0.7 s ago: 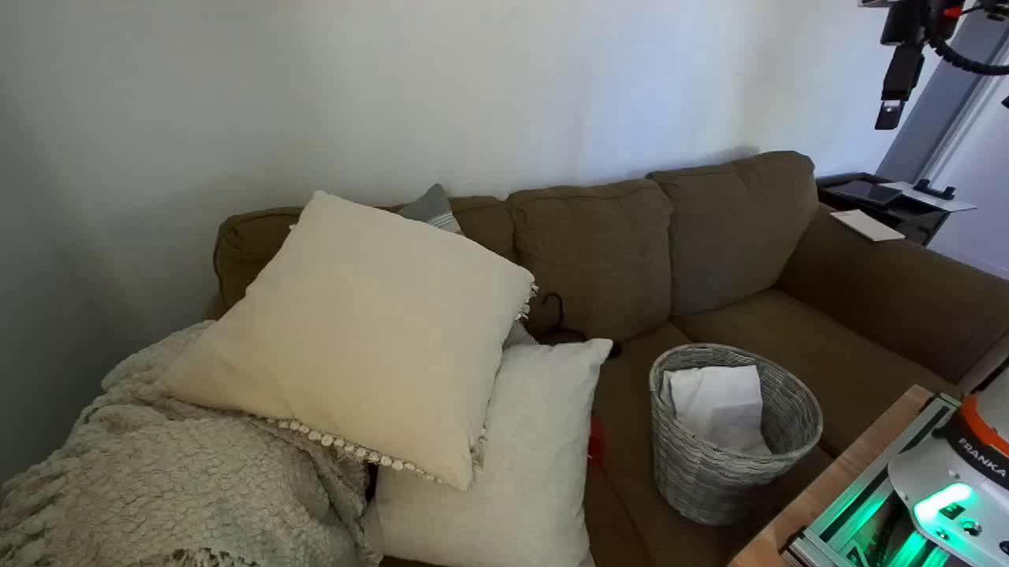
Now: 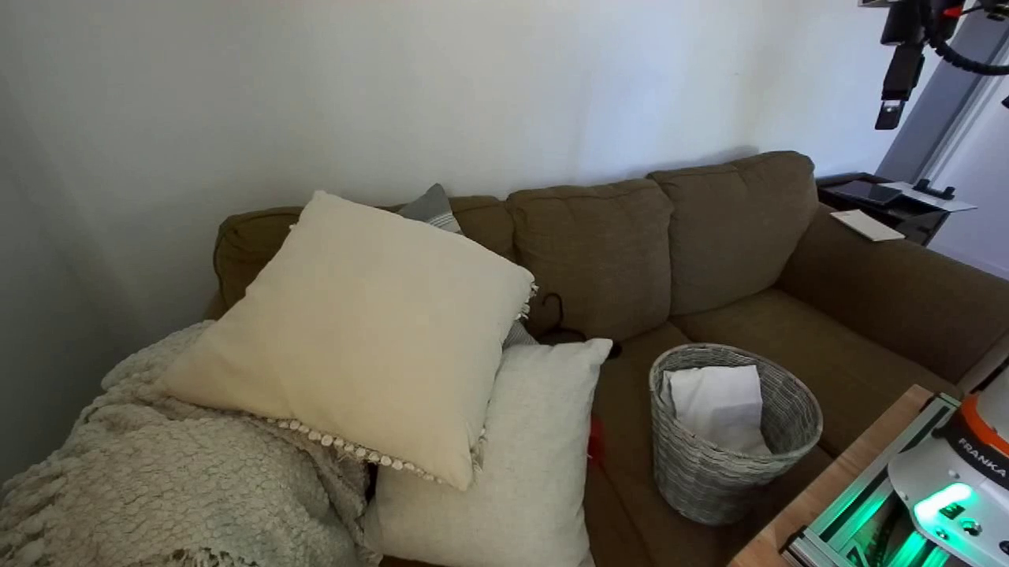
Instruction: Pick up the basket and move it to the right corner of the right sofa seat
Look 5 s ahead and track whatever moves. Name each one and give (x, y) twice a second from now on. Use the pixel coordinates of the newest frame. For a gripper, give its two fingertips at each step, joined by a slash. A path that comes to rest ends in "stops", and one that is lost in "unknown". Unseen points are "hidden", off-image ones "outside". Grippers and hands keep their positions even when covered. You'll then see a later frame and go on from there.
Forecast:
gripper: (889, 128)/(885, 130) (857, 150)/(848, 153) (820, 236)/(816, 243) (813, 235)/(812, 243) (746, 287)/(759, 301) (710, 312)/(727, 327) (697, 318)/(713, 335) (688, 346)/(706, 363) (663, 354)/(679, 372) (665, 369)/(671, 376) (679, 375)/(681, 377)

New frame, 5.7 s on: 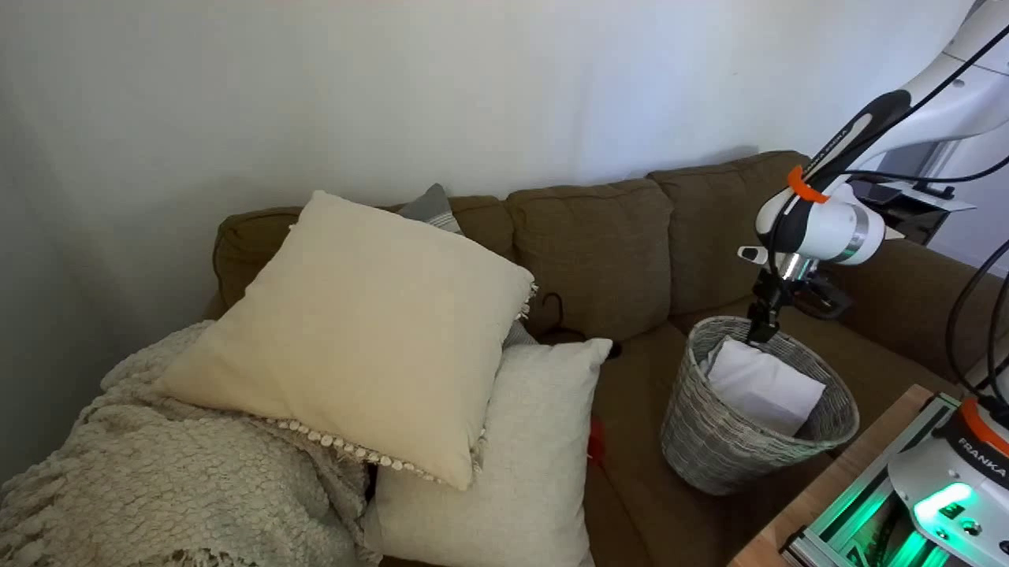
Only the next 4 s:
grey wicker basket: (750, 406) (777, 368) (787, 334) (774, 308) (760, 282) (770, 283) (781, 285) (782, 291) (780, 294)
gripper: (746, 352)/(746, 354) (764, 328)/(764, 329) (851, 308)/(849, 308) (835, 296)/(833, 296) (809, 273)/(806, 272) (824, 283)/(821, 281) (840, 286)/(837, 284) (847, 277)/(832, 266) (845, 288)/(812, 277)

